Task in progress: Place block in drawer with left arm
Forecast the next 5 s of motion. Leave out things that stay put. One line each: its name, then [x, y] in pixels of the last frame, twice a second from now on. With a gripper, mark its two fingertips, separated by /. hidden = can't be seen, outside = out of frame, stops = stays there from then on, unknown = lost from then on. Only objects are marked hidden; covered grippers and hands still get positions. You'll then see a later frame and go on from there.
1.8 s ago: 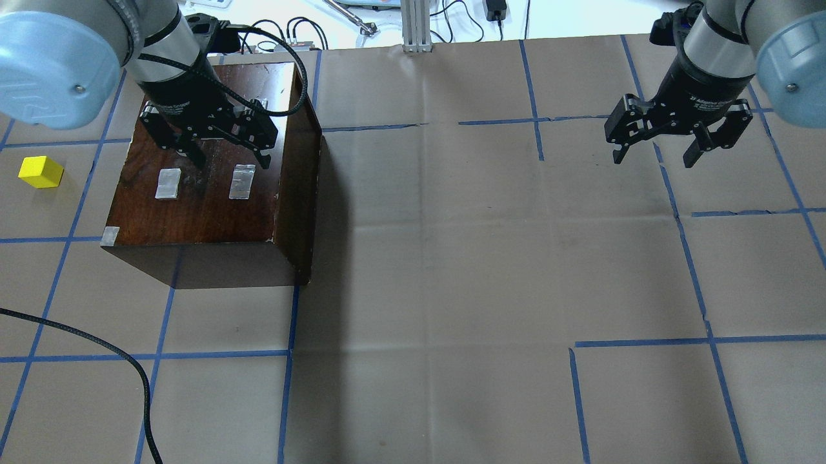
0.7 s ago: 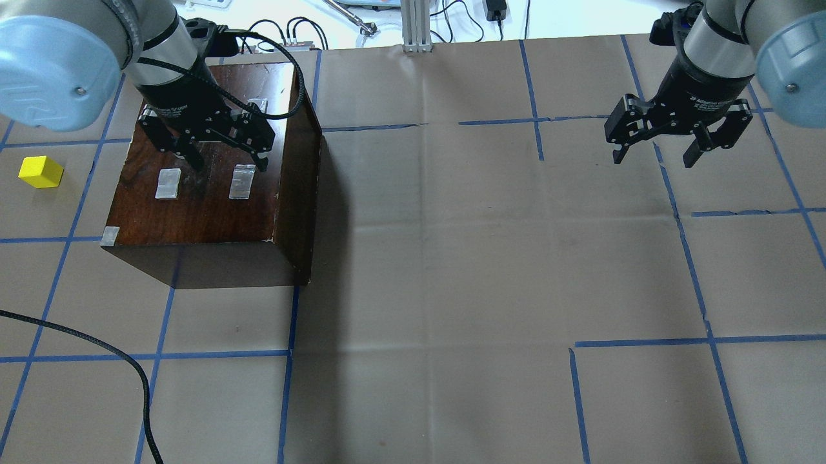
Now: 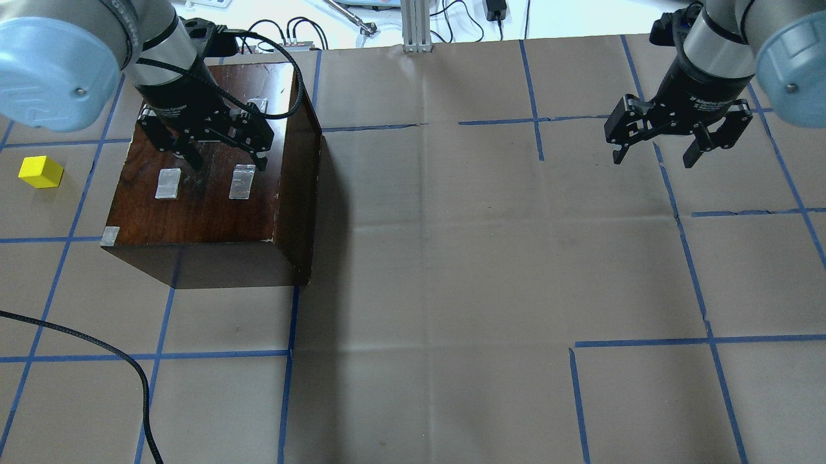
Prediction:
robot's left gripper: [198, 165]/[257, 166] [153, 153]/[211, 154] [50, 149]/[102, 147] [18, 169]/[64, 162] [62, 172]/[98, 163] [84, 183]/[116, 172] [96, 189]/[128, 178] [101, 191]/[131, 180] [110, 187]/[139, 174] [111, 183]/[140, 170] [113, 176]/[141, 164]

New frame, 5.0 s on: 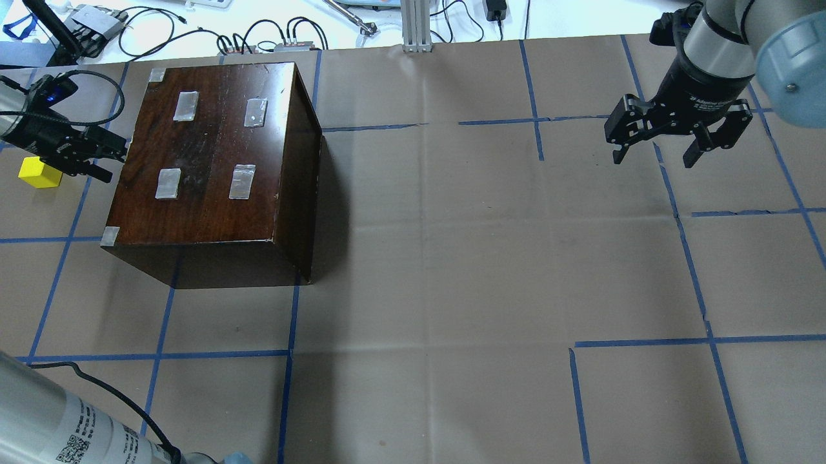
light wooden drawer: [194, 174] [191, 174] [188, 174] [176, 174] [158, 174] [140, 175] [126, 176] [117, 177] [111, 178] stops
robot's left gripper: [113, 176]/[141, 164] [110, 177]/[139, 166] [97, 183]/[128, 174] [79, 183]/[112, 175] [51, 186]/[87, 178] [36, 189]/[72, 182] [28, 190]/[65, 183] [19, 193]/[56, 187] [9, 194]/[46, 189] outside/[28, 173] outside/[25, 158]

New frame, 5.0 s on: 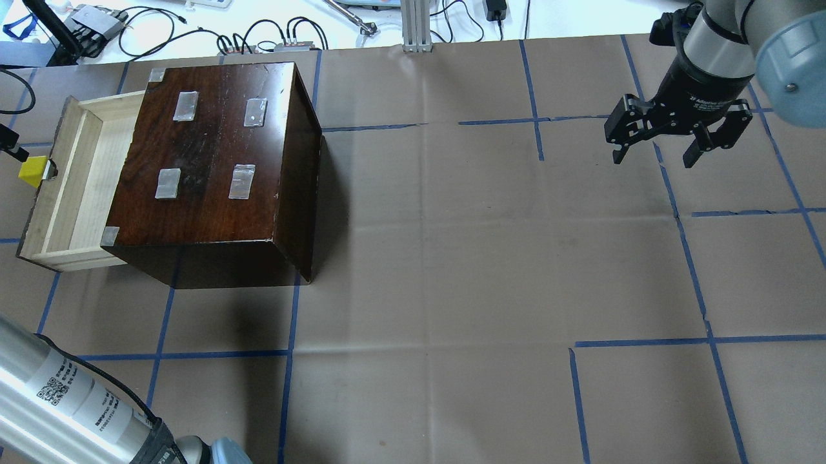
yellow block: [41, 171] [41, 171] [41, 171] [40, 171] [23, 164] [6, 145] [20, 143] [63, 163] [90, 171] [97, 171] [100, 173]
robot's left gripper: outside/[25, 158] outside/[37, 162] [15, 171]/[51, 169] [23, 174]/[59, 172] [29, 173]/[50, 172] outside [5, 146]/[32, 143] [66, 172]/[92, 169] [91, 175]/[116, 173] [96, 176]/[122, 174] [101, 177]/[126, 175]

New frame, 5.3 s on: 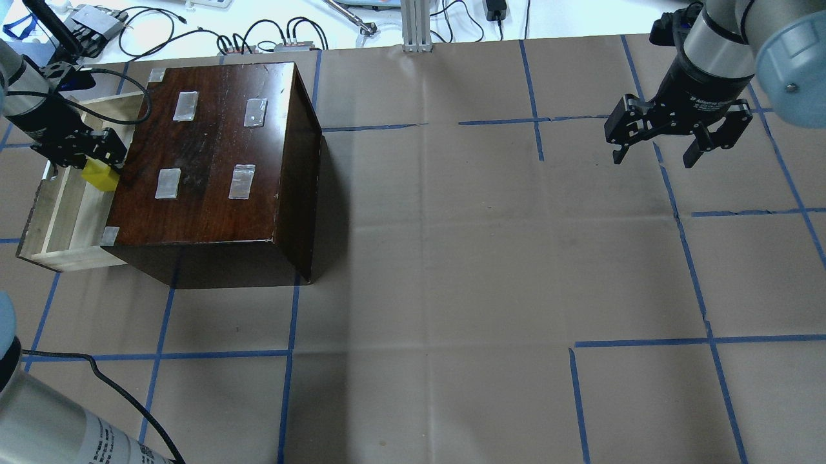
robot's left gripper: [103, 178]/[128, 176] [94, 175]/[128, 173] [63, 154]/[109, 152] [86, 139]/[141, 136] [153, 159]/[213, 154] [191, 167]/[252, 163] [202, 181]/[263, 179] [211, 180]/[272, 179] [211, 173]/[272, 172] stops

